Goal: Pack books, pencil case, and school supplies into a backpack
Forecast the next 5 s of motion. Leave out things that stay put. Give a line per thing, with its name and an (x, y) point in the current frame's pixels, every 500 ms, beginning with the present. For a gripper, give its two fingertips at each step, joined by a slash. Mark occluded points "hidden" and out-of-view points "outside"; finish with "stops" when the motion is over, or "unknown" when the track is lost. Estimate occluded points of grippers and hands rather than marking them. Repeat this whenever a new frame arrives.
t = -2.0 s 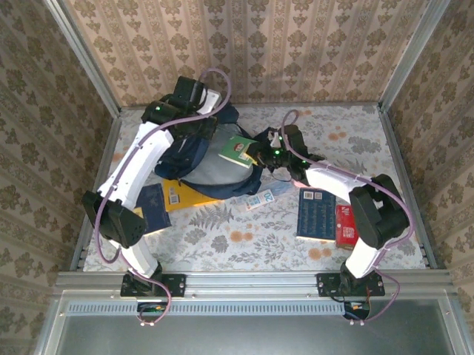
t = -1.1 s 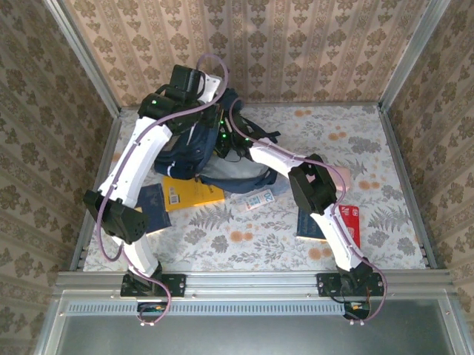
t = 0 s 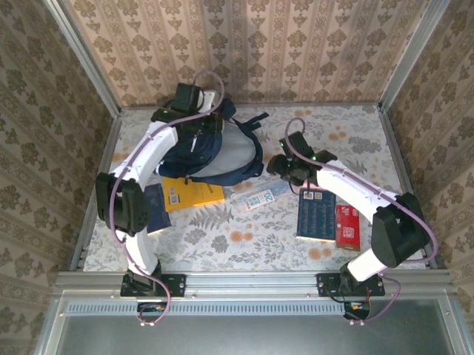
clear plastic pencil case: (261, 195) (261, 195) (258, 197) (254, 195) (249, 193) (259, 189) (269, 178) (259, 151) (239, 141) hidden hidden
left gripper: (224, 124)/(223, 126) (240, 143)/(239, 146) (246, 152)/(245, 155) (247, 153)/(246, 156) (247, 154)/(246, 157) (236, 138)/(236, 141) (224, 121)/(223, 124) (220, 114)/(219, 117) (221, 107)/(221, 110) (221, 106)/(220, 109) (218, 103)/(217, 106)
right gripper: (268, 167)/(278, 175) (281, 182)/(293, 197) (277, 180)/(287, 195) (270, 179)/(278, 190) (264, 179)/(269, 186) (274, 174)/(278, 180) (284, 165)/(287, 169) (274, 144)/(276, 149) (242, 135)/(244, 138) (216, 130)/(217, 134) (208, 132)/(210, 138)

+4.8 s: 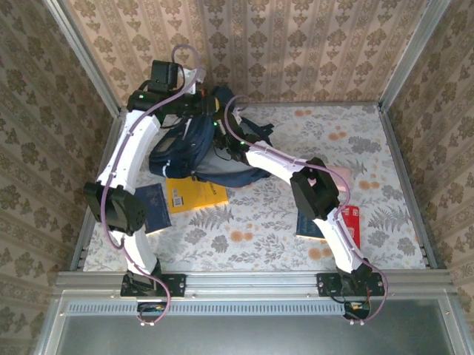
blue book with white barcodes: (316, 214) (316, 214) (316, 214) (316, 214) (316, 214) (313, 214) (303, 210) (307, 210) (288, 210) (283, 214) (283, 214)
left gripper: (218, 104)/(218, 106) (216, 102)/(216, 105) (227, 118)/(226, 121) (237, 134)/(237, 137) (245, 144)/(244, 147) (245, 145)/(245, 148) (246, 147)/(246, 150) (250, 152)/(249, 156) (258, 156)/(254, 163) (270, 163)/(263, 173) (270, 181)/(261, 190)
right gripper: (208, 129)/(210, 134) (207, 137)/(210, 144) (238, 151)/(244, 159) (269, 165)/(277, 174) (301, 181)/(313, 193) (310, 197)/(329, 215) (297, 200)/(317, 213) (298, 200)/(319, 214) (285, 199)/(304, 210) (291, 195)/(307, 207) (291, 200)/(306, 211)

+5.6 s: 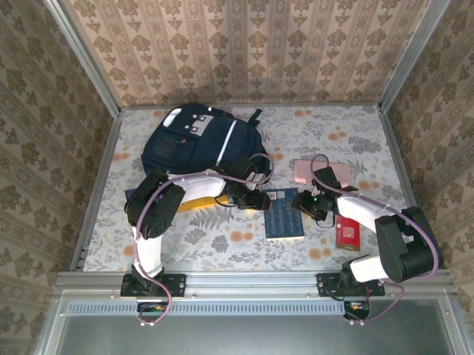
blue book with white barcodes: (283, 214) (279, 214) (276, 215) (276, 216) (276, 217) (276, 216) (273, 211) (262, 184) (260, 180) (258, 175) (258, 169)
left gripper: (270, 202)/(259, 211) (269, 202)/(258, 211) (268, 202)/(258, 211) (269, 202)/(259, 211) (270, 202)/(259, 211) (268, 201)/(258, 209) (263, 196)/(253, 203) (247, 172)/(238, 182) (248, 171)/(242, 178) (249, 169)/(245, 174) (250, 168)/(248, 170)
right gripper: (291, 205)/(305, 215) (286, 208)/(299, 217) (281, 210)/(295, 218) (277, 207)/(293, 217) (273, 203)/(292, 215) (278, 206)/(289, 213) (281, 203)/(285, 207) (275, 181)/(277, 184) (273, 178)/(276, 181) (272, 175)/(276, 180) (271, 172)/(280, 183)

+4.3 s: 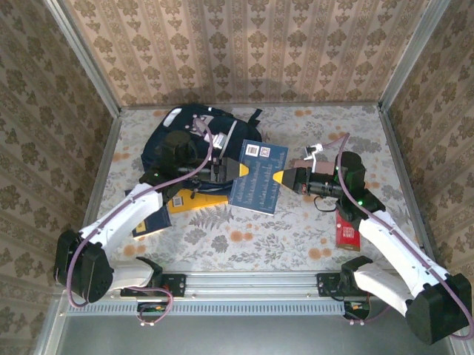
navy backpack: (204, 150) (204, 150) (204, 150) (204, 150) (204, 150) (204, 150) (205, 151) (206, 152) (209, 153) (211, 154) (220, 160)
blue book with white barcodes: (258, 177) (258, 171) (255, 148) (253, 130) (260, 132) (284, 154) (292, 178) (289, 184) (290, 182) (291, 180) (284, 172)
left gripper: (249, 170)/(244, 176) (250, 169)/(247, 172) (246, 149)/(245, 151) (245, 133)/(244, 136) (246, 133)/(244, 140) (239, 131)/(236, 142) (237, 136)/(234, 144) (238, 139)/(234, 145) (236, 139)/(234, 143) (235, 138)/(233, 141) (230, 133)/(229, 136)
right gripper: (273, 176)/(275, 179) (272, 173)/(278, 182) (266, 169)/(273, 181) (261, 150)/(266, 166) (265, 141)/(268, 151) (285, 161)/(287, 165) (294, 182)/(295, 185) (292, 187)/(294, 190) (293, 185)/(294, 188) (293, 183)/(295, 186) (287, 175)/(288, 177)

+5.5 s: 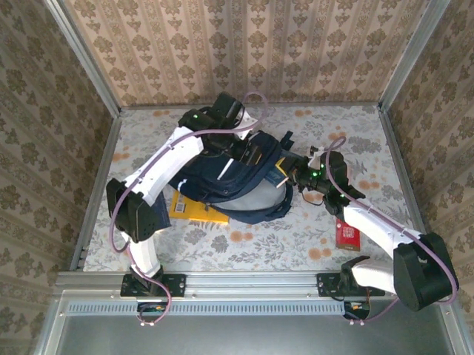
navy backpack: (230, 173) (233, 172) (232, 170) (231, 167) (228, 165) (227, 164) (227, 164) (226, 162) (221, 158) (217, 153) (221, 157)
blue book with white barcodes: (273, 163) (272, 161) (268, 166) (264, 172) (257, 176) (233, 150) (229, 152) (226, 154) hidden hidden hidden
left gripper: (261, 157)/(258, 160) (272, 162)/(269, 165) (263, 156)/(260, 159) (253, 150)/(250, 152) (244, 141)/(241, 144) (242, 138)/(239, 141) (241, 136)/(238, 138) (239, 131)/(236, 134) (236, 123)/(234, 126) (233, 115)/(231, 119) (253, 142)/(253, 146)
right gripper: (276, 163)/(277, 166) (273, 162)/(275, 165) (270, 168)/(272, 171) (267, 174)/(269, 177) (261, 177)/(262, 180) (233, 152)/(234, 155) (228, 153)/(230, 157) (226, 153)/(230, 158) (227, 148)/(236, 157) (228, 143)/(242, 157) (301, 170)/(313, 181)

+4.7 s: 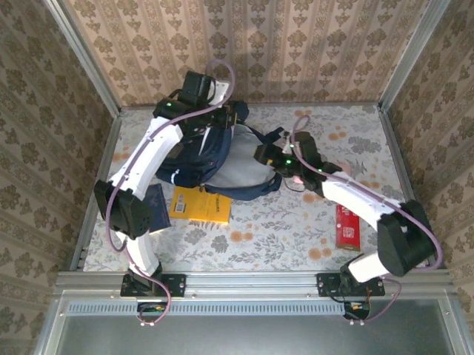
red box: (347, 227) (347, 227) (337, 226) (313, 224) (303, 223) stops
left gripper: (236, 118)/(236, 121) (255, 146)/(254, 150) (266, 157)/(261, 164) (285, 172)/(273, 180) (294, 192)/(280, 197) (297, 201)/(283, 205) (297, 202)/(281, 206) (297, 204)/(281, 209) (297, 208)/(283, 212) (298, 212)/(284, 216) (301, 212)/(289, 217)
right gripper: (255, 152)/(263, 163) (312, 183)/(326, 199) (321, 202)/(340, 223) (306, 200)/(324, 218) (300, 201)/(318, 217) (297, 205)/(316, 219) (294, 209)/(312, 223) (296, 213)/(311, 224) (300, 215)/(310, 224) (304, 218)/(309, 223) (304, 219)/(309, 223)

